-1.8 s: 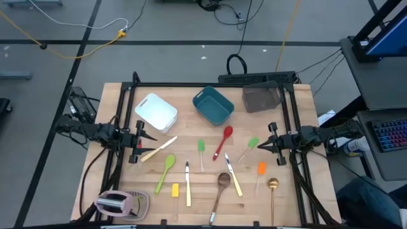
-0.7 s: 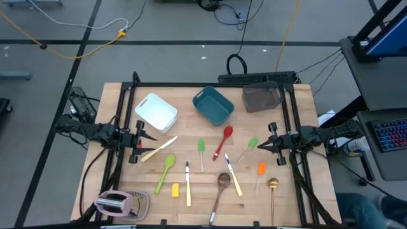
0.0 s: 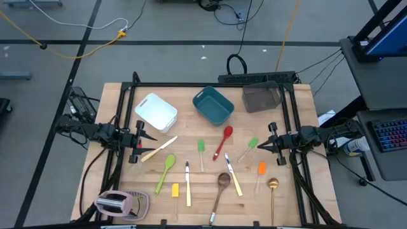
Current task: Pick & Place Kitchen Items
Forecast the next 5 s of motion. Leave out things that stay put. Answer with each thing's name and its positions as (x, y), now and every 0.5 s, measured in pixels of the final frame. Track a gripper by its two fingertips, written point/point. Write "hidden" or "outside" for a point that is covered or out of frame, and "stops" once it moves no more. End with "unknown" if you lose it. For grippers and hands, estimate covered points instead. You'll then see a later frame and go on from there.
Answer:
robot's left gripper: (157, 141)/(156, 150) (157, 141)/(156, 150) (157, 141)/(156, 150) (157, 141)/(156, 150) (157, 141)/(156, 150) (157, 141)/(156, 150) (157, 141)/(156, 150) (156, 135)/(155, 144) (153, 130)/(152, 138) (152, 118)/(153, 126) (163, 118)/(165, 126)
robot's right gripper: (257, 148)/(257, 148) (257, 148)/(257, 148) (257, 148)/(257, 148) (257, 148)/(257, 148) (257, 148)/(257, 148) (257, 148)/(257, 148) (257, 148)/(257, 148) (258, 148)/(258, 148) (262, 143)/(262, 143) (265, 120)/(265, 119) (257, 123)/(258, 118)

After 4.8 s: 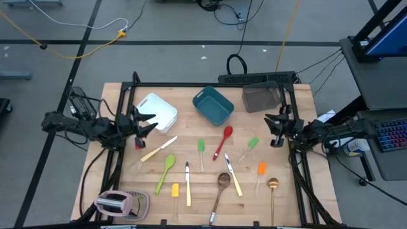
knife with cream handle: (159, 149) (159, 149) (159, 149) (159, 149) (160, 148) (167, 141) (171, 131) (161, 106) (155, 100) (156, 103) (156, 106)
robot's left gripper: (157, 116)/(159, 124) (167, 126)/(170, 134) (155, 144)/(159, 149) (152, 147)/(156, 152) (155, 151)/(156, 153) (168, 149)/(168, 150) (161, 130)/(161, 131) (151, 109)/(151, 110) (145, 108)/(145, 109) (152, 108)/(152, 109) (151, 105)/(151, 107)
robot's right gripper: (262, 120)/(263, 117) (252, 123)/(253, 118) (244, 126)/(245, 120) (240, 123)/(242, 118) stops

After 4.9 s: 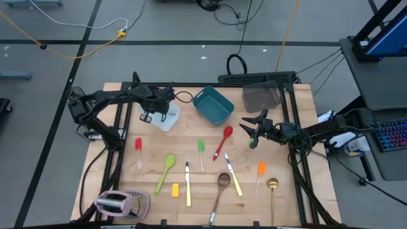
knife with cream handle: (188, 184) (188, 184) (188, 184) (188, 184) (188, 184) (188, 184) (188, 184) (188, 181) (189, 171) (188, 164) (186, 163)
robot's left gripper: (151, 106)/(151, 108) (152, 106)/(151, 109) (154, 108)/(152, 113) (160, 111)/(161, 116) (171, 130)/(174, 134) (184, 161)/(186, 166) (187, 179)/(190, 183) (185, 179)/(188, 182) (187, 164)/(189, 169) (183, 162)/(185, 166) (184, 161)/(184, 162)

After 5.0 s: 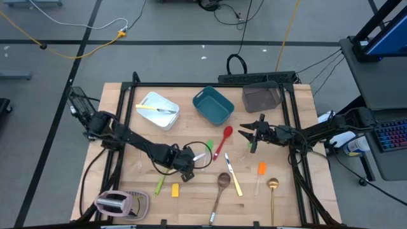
knife with cream handle: (186, 163) (177, 139) (164, 116) (160, 105) (159, 106) (158, 107) (158, 107) hidden hidden hidden hidden
lime green spoon: (165, 173) (152, 170) stops
robot's left gripper: (184, 161)/(184, 162) (176, 138)/(176, 139) (161, 118)/(161, 119) (148, 106)/(148, 107) (151, 107)/(150, 108) (156, 103)/(155, 105) (159, 103)/(157, 106) (173, 105)/(174, 109) (181, 116)/(183, 120) stops
robot's right gripper: (238, 130)/(240, 125) (238, 130)/(240, 125) (238, 130)/(240, 125) (238, 130)/(240, 125) (238, 130)/(240, 125) (238, 130)/(240, 125) (238, 131)/(239, 127) (235, 141)/(234, 136) (225, 163)/(225, 157) (235, 178)/(237, 174) (231, 176)/(233, 171)

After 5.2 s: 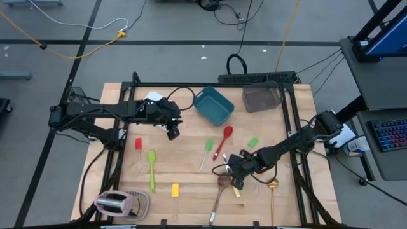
knife with cream handle: (231, 175) (238, 167) (239, 167) (240, 166) (238, 165) (231, 157) (222, 142) (217, 136) (215, 133) stops
robot's left gripper: (181, 117)/(183, 121) (181, 117)/(182, 121) (180, 117)/(182, 121) (180, 117)/(182, 121) (180, 117)/(182, 121) (181, 117)/(183, 121) (199, 127)/(199, 132) (201, 128)/(202, 133) (203, 125)/(204, 135) (213, 126)/(214, 135) (213, 130)/(214, 132)
robot's right gripper: (231, 176)/(233, 171) (238, 167)/(239, 162) (239, 168)/(241, 163) (241, 166)/(242, 163) (242, 164)/(242, 163) (231, 156)/(232, 155) (218, 141)/(218, 139) (208, 131)/(208, 129) stops

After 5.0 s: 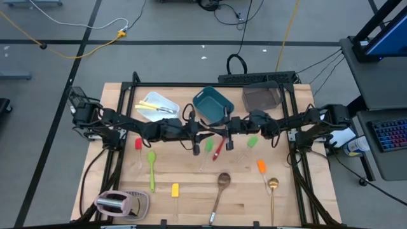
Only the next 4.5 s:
knife with cream handle: (212, 132) (187, 127) (169, 106) (159, 95) (158, 101) (156, 105) (156, 106) (156, 106) hidden hidden
robot's left gripper: (213, 130)/(214, 132) (195, 125)/(195, 128) (166, 102)/(166, 105) (141, 93)/(140, 96) (143, 92)/(142, 94) (147, 91)/(144, 95) (149, 94)/(148, 100) (169, 98)/(171, 104) (180, 109)/(182, 115) (183, 109)/(185, 115)
robot's right gripper: (208, 128)/(208, 126) (209, 132)/(209, 126) (209, 133)/(209, 128) (209, 133)/(210, 128) (210, 134)/(210, 129) (210, 134)/(210, 129) (210, 134)/(210, 129) (211, 136)/(212, 131) (219, 144)/(218, 137) (221, 147)/(219, 140)

